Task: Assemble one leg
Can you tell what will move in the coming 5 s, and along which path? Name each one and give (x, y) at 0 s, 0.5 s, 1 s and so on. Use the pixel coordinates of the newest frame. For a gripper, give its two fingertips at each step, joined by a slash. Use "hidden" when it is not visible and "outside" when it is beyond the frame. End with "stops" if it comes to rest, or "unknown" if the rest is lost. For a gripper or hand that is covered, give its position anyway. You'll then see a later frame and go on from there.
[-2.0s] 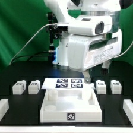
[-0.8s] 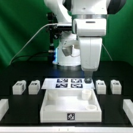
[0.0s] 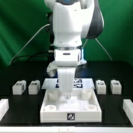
white square tabletop: (71, 106) (71, 106) (67, 108) (67, 108) (84, 110) (101, 113) stops
robot gripper: (68, 99)/(68, 89) (68, 98)/(68, 91) (68, 96)/(68, 94) (68, 96)/(68, 94) (81, 100)/(81, 97) (95, 103)/(94, 101) (95, 105)/(94, 100) (96, 107)/(93, 98) (96, 108)/(93, 97) (99, 102)/(102, 93) (103, 92)/(118, 85)

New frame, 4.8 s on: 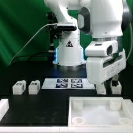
white table leg with tags: (116, 87) (116, 87) (116, 87) (116, 87) (116, 87) (116, 87) (116, 87) (117, 87) (117, 82) (119, 75) (119, 69)
robot gripper: (103, 94)/(115, 86) (104, 90)/(124, 84) (106, 87)/(132, 83) (106, 86)/(131, 83) (106, 86)/(130, 84) (107, 88)/(130, 86) (109, 89)/(127, 87) (112, 89)/(123, 87) (113, 84)/(123, 82) (114, 74)/(126, 71) (114, 65)/(128, 62)

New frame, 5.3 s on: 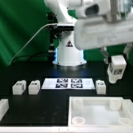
white table leg with tags: (117, 69) (121, 66) (122, 98) (124, 103) (127, 108) stops
robot gripper: (110, 62)/(125, 58) (112, 53)/(129, 51) (112, 87)/(130, 83) (115, 92)/(131, 88) (118, 96)/(132, 93) (115, 99)/(132, 93) (111, 100)/(132, 93) (111, 99)/(132, 93) (114, 98)/(132, 92) (116, 99)/(132, 92) (114, 101)/(132, 95)

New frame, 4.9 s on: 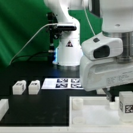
robot gripper: (113, 102)/(132, 95) (119, 100)/(132, 96) (119, 99)/(132, 99) (119, 96)/(132, 102) (121, 96)/(132, 104) (117, 99)/(132, 104) (111, 104)/(132, 102) (117, 103)/(132, 103) (117, 100)/(127, 105) (119, 99)/(127, 106) (115, 100)/(131, 107)

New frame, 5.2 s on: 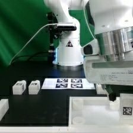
robot gripper: (113, 101)/(132, 106) (116, 104)/(132, 106) (119, 104)/(129, 108) (121, 103)/(126, 109) (119, 103)/(128, 108) (114, 104)/(131, 105) (116, 105)/(132, 103) (121, 103)/(131, 107) (125, 102)/(130, 109) (121, 100)/(132, 109) (114, 101)/(132, 105)

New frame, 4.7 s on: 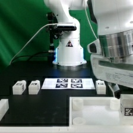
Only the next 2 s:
white square tabletop: (102, 113) (102, 113) (101, 113) (97, 111) (95, 111)
white table leg with tags: (128, 111) (128, 111) (128, 111) (120, 111) (118, 110)
robot gripper: (118, 98)/(132, 108) (111, 103)/(132, 104) (118, 104)/(132, 105) (112, 102)/(127, 106) (106, 101)/(129, 108)

